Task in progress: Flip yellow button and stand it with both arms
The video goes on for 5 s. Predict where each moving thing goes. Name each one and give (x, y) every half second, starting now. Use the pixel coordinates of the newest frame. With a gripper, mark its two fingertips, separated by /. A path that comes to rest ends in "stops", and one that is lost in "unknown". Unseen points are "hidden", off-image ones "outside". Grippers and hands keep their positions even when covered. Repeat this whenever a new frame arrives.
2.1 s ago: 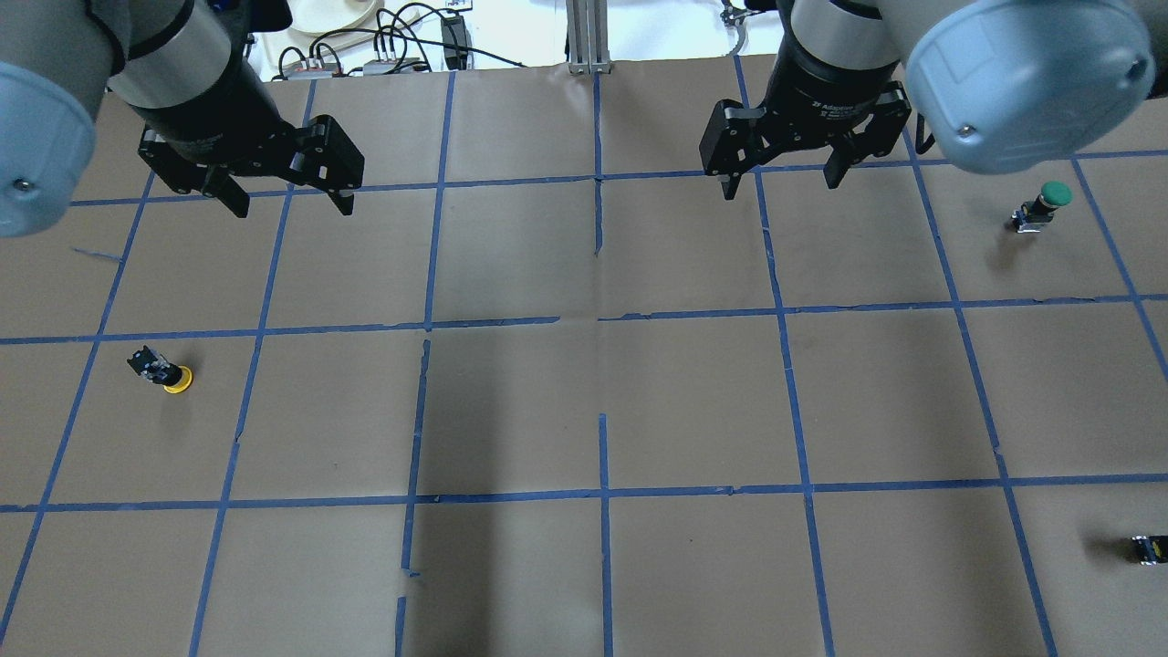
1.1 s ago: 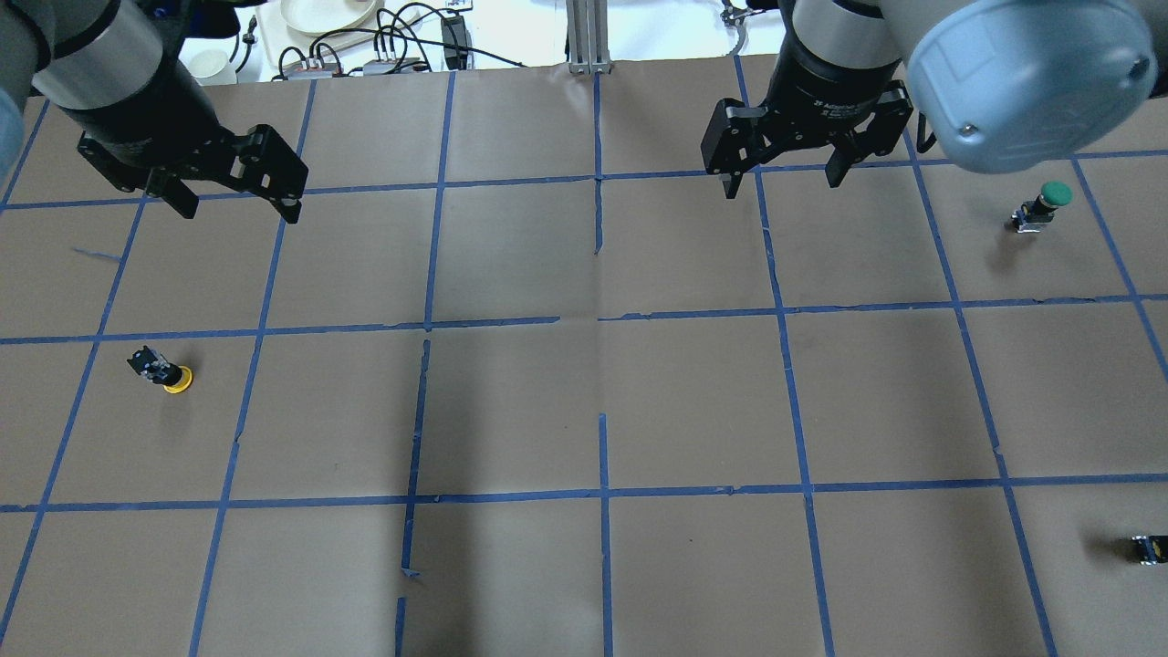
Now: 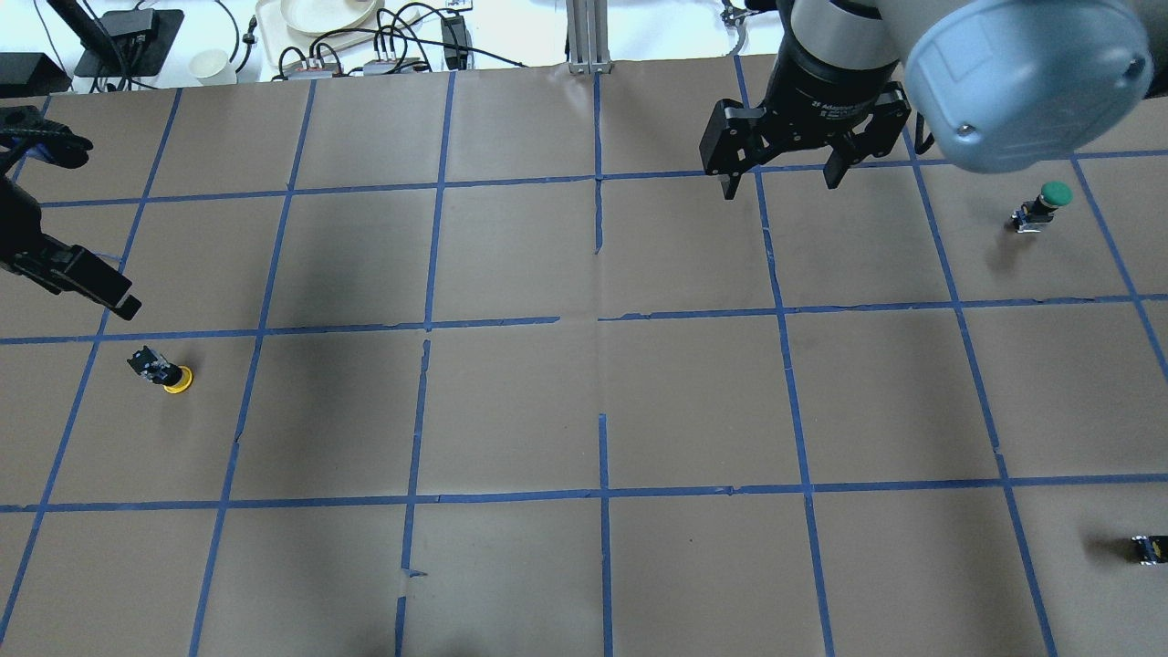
yellow push button: (161, 372) (161, 372) (161, 372) (161, 372) (161, 372) (161, 372) (161, 372) (161, 372) (158, 355) (218, 325) (340, 293)
robot's left gripper: (78, 283)/(144, 305) (84, 315)/(143, 340) (111, 331)/(161, 367) (108, 330)/(149, 369) (123, 329)/(161, 366) (131, 339)/(167, 376) (141, 348)/(173, 383) (149, 352)/(176, 381) (154, 350)/(169, 366) (177, 312)/(193, 328) (292, 297)/(306, 305)

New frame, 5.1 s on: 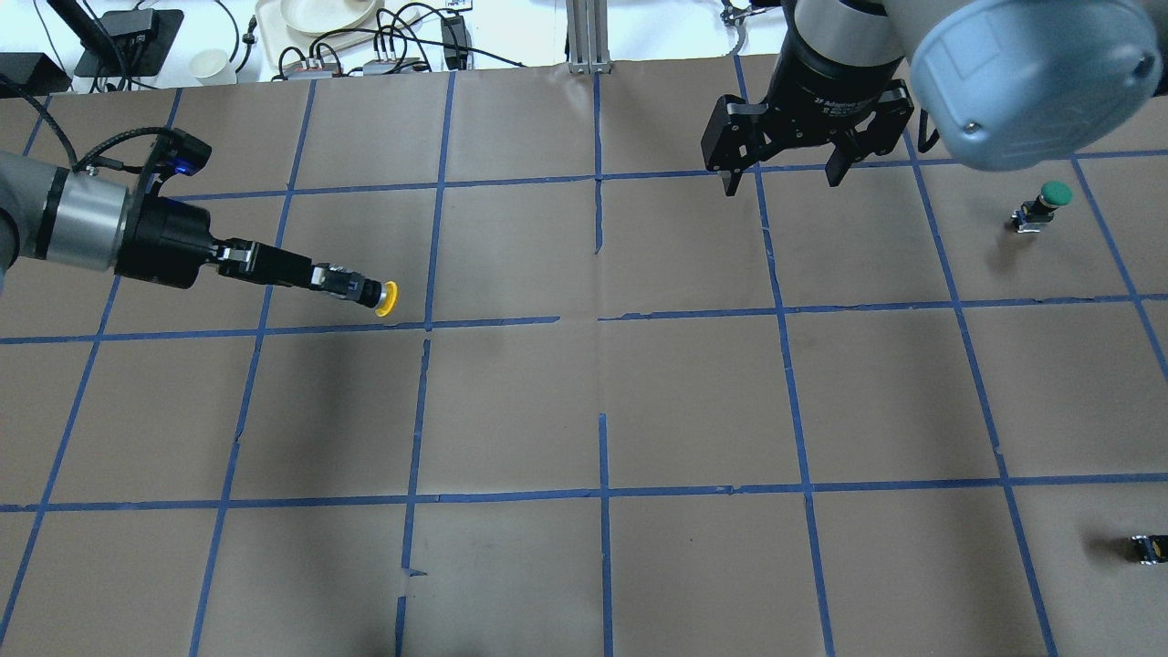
yellow push button: (356, 288) (438, 231) (510, 182) (538, 165) stops
robot's left gripper: (309, 294)/(322, 299) (408, 252)/(412, 240) (497, 198)/(493, 176) (527, 182)/(521, 156) (527, 178)/(520, 150) stops
robot's right gripper: (736, 187)/(831, 179) (762, 137)/(851, 162) (670, 94)/(731, 178) (633, 58)/(675, 166) (607, 85)/(651, 190) (571, 105)/(616, 205) (569, 95)/(611, 190) (567, 112)/(598, 181) (569, 130)/(586, 166) (569, 129)/(585, 164) (569, 120)/(597, 180)

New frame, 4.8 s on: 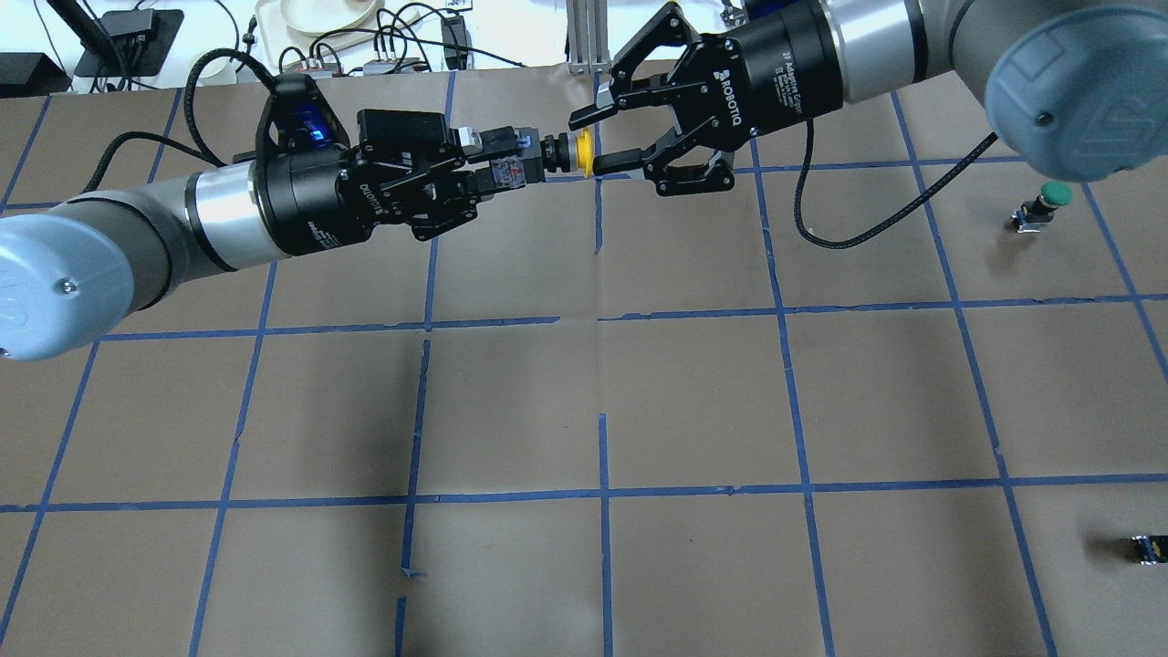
yellow push button: (537, 157) (538, 155) (538, 155) (540, 153) (540, 152) (565, 153) (635, 159) (722, 180) (898, 231) (1017, 254) (1147, 301)
robot's left gripper: (526, 174)/(519, 145) (526, 173)/(519, 144) (526, 172)/(518, 143) (526, 171)/(518, 142) (526, 171)/(518, 142) (526, 175)/(518, 144) (518, 193)/(499, 129) (501, 217)/(493, 155) (423, 224)/(457, 183) (281, 202)/(351, 190) (239, 207)/(330, 212)
robot's right gripper: (571, 135)/(586, 165) (568, 99)/(612, 194) (533, 118)/(579, 209) (547, 127)/(577, 190) (560, 130)/(581, 174) (562, 126)/(583, 170) (597, 119)/(619, 160) (762, 181)/(798, 196) (896, 210)/(926, 197) (1050, 242)/(1060, 216) outside

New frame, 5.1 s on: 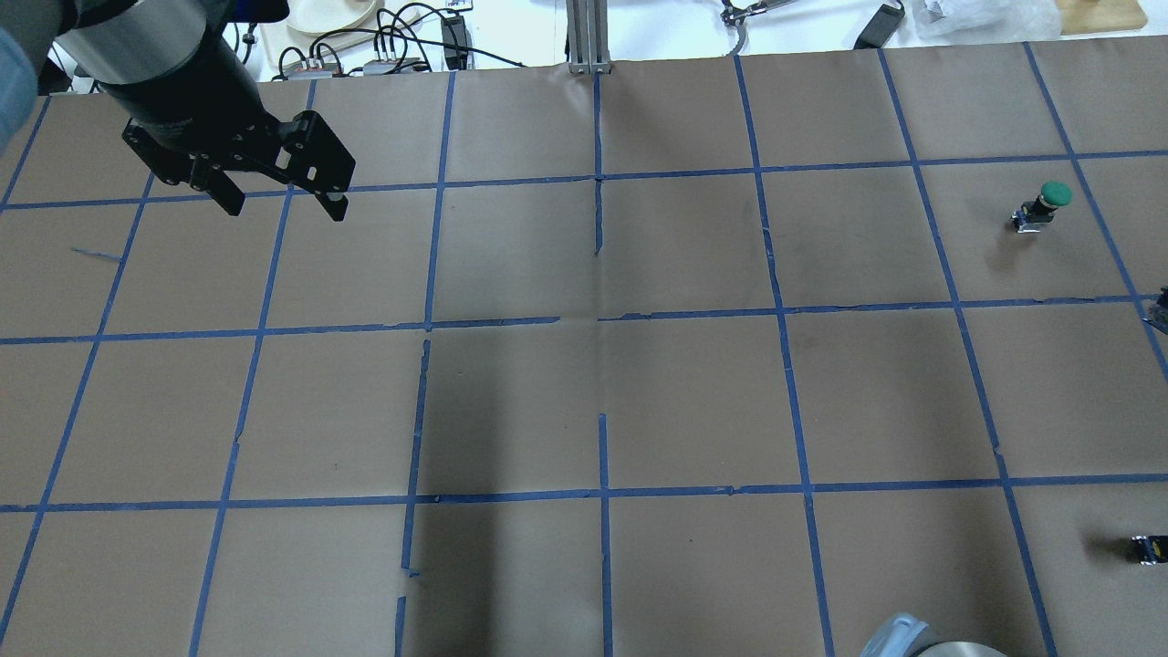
yellow push button: (1164, 307) (1153, 329) (1136, 320) (1107, 331) (1093, 348) (1105, 367) (1111, 374) stops
robot's left gripper: (244, 209)/(335, 213) (256, 211)/(349, 215) (258, 197)/(351, 200) (257, 193)/(350, 196) (258, 192)/(351, 194) (257, 190)/(351, 192) (264, 191)/(358, 188) stops
robot's right gripper: outside outside outside/(1148, 286) (1135, 335)/(1115, 307) (1124, 357)/(1103, 331) (1140, 371)/(1117, 346) (1162, 379)/(1113, 323) outside/(1150, 282) (1105, 264)/(1077, 188) (962, 234)/(970, 166) (906, 237)/(944, 185)

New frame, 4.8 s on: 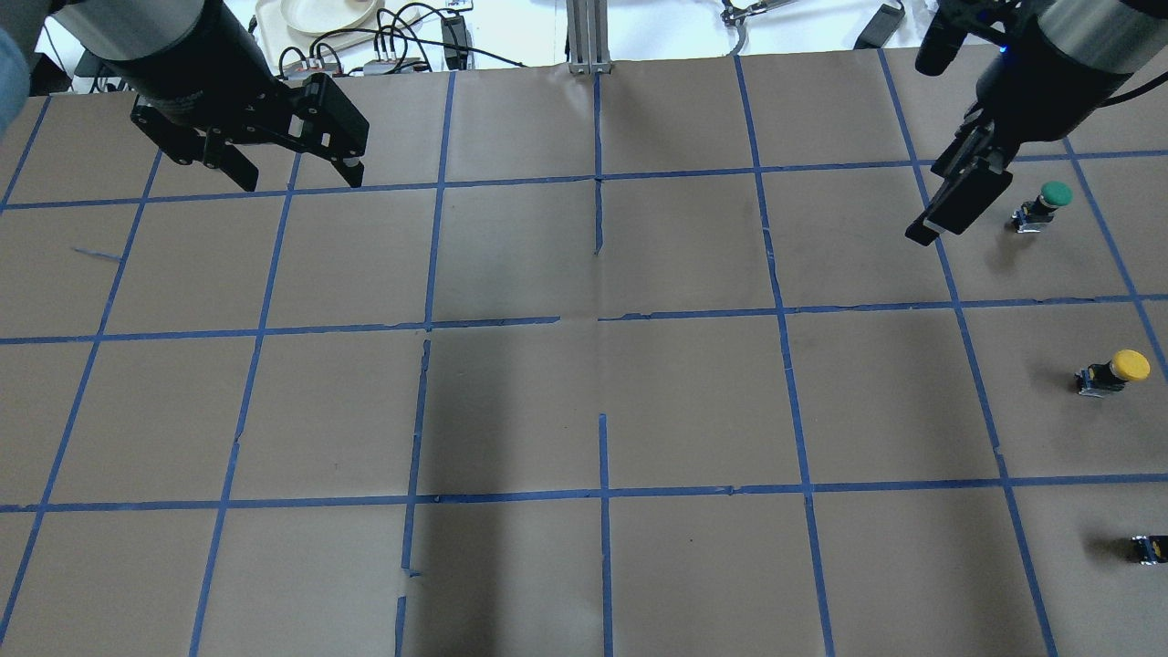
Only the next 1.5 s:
robot's right gripper: (919, 235)/(944, 175) (895, 235)/(946, 192) (853, 227)/(930, 195) (820, 189)/(917, 169)

